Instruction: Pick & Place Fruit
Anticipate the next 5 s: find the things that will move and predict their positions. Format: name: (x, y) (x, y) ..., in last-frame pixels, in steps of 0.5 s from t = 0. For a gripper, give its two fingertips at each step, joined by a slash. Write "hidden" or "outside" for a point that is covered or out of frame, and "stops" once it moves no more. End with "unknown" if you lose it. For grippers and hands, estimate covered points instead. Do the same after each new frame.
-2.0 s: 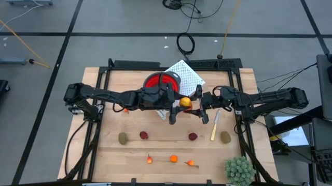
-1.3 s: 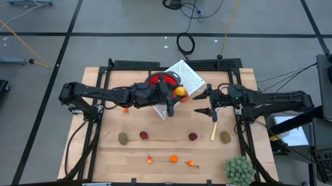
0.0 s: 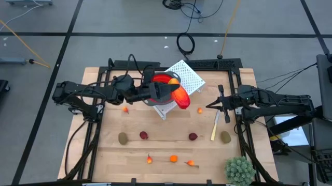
red-yellow mango: (179, 94) (177, 101) (176, 107) (177, 102) (173, 89) (168, 83) (160, 76) (161, 79) (162, 84) (162, 86) (163, 88)
robot's left gripper: (180, 85)/(179, 85) (179, 93)/(177, 97) (175, 105)/(169, 113) (179, 92)/(180, 97) (174, 80)/(177, 84) (168, 74)/(172, 77) (158, 69)/(163, 72) (161, 73)/(166, 77) (162, 78)/(167, 80) (163, 80)/(168, 83) (164, 82)/(169, 84)
robot's right gripper: (206, 107)/(206, 107) (206, 107)/(206, 107) (206, 107)/(206, 107) (208, 107)/(208, 107) (214, 105)/(214, 105) stops

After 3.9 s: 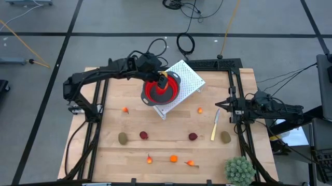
red-yellow mango: (162, 83) (162, 85) (163, 87) (163, 89) (165, 92) stops
robot's left gripper: (163, 77)/(167, 80) (163, 81)/(168, 84) (164, 82)/(168, 84) (164, 82)/(170, 85) (162, 79)/(168, 81) (156, 81)/(159, 84) (152, 109)/(153, 111) (139, 128)/(140, 128) (134, 136)/(135, 136) (131, 135)/(133, 135) (117, 138)/(127, 138)
robot's right gripper: (215, 104)/(215, 104) (215, 104)/(215, 104) (215, 104)/(215, 104) (215, 103)/(215, 103) (215, 103)/(215, 103) (216, 103)/(216, 103) (216, 103)/(216, 103) (216, 103)/(216, 103) (211, 107)/(211, 107) (209, 109)/(209, 109) (209, 109)/(209, 109)

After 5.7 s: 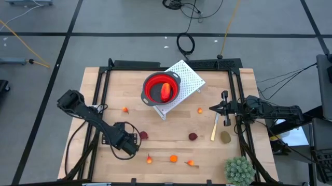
brown kiwi: hidden hidden hidden hidden (135, 128) (141, 130) (146, 132) (140, 141) (133, 147) (134, 138) (138, 121)
robot's left gripper: (112, 138)/(126, 138) (114, 141)/(127, 140) (116, 138)/(125, 138) (121, 135)/(127, 135) (137, 124)/(142, 125) (147, 121)/(150, 125) (152, 127)/(151, 136) (143, 138)/(138, 151) (137, 144)/(131, 158) (130, 129)/(126, 143) (126, 112)/(122, 126)

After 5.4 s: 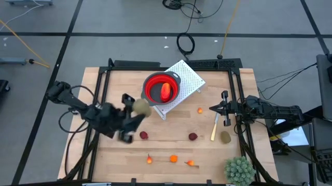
brown kiwi: (142, 108) (140, 93) (146, 80) (152, 68) (157, 63) (159, 71) (161, 79) (160, 83) (159, 86) stops
robot's left gripper: (145, 102)/(145, 113) (139, 89)/(146, 92) (144, 70)/(152, 74) (150, 59)/(158, 63) (154, 54)/(160, 58) (157, 64)/(162, 68) (160, 79)/(165, 82) (157, 83)/(162, 86) (158, 86)/(163, 90) stops

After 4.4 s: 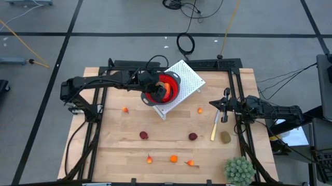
robot's left gripper: (158, 87)/(163, 90) (158, 87)/(163, 90) (157, 86)/(164, 90) (154, 82)/(161, 86) (153, 97)/(157, 99) (151, 113)/(154, 115) (153, 130)/(155, 131) (151, 144)/(151, 144) (148, 141)/(148, 142) (145, 134)/(145, 136) (142, 127)/(140, 134)

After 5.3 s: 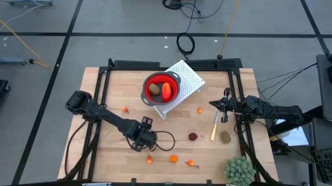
dark red pomegranate: hidden hidden hidden hidden hidden hidden hidden (171, 147) (186, 143) (184, 136) (181, 134)
robot's left gripper: (148, 129)/(144, 138) (146, 131)/(141, 139) (147, 132)/(142, 140) (146, 131)/(142, 139) (146, 132)/(142, 138) (146, 132)/(143, 138) (154, 139)/(153, 146) (175, 146)/(174, 153) (192, 141)/(190, 150) (189, 133)/(182, 143) (189, 118)/(185, 127)

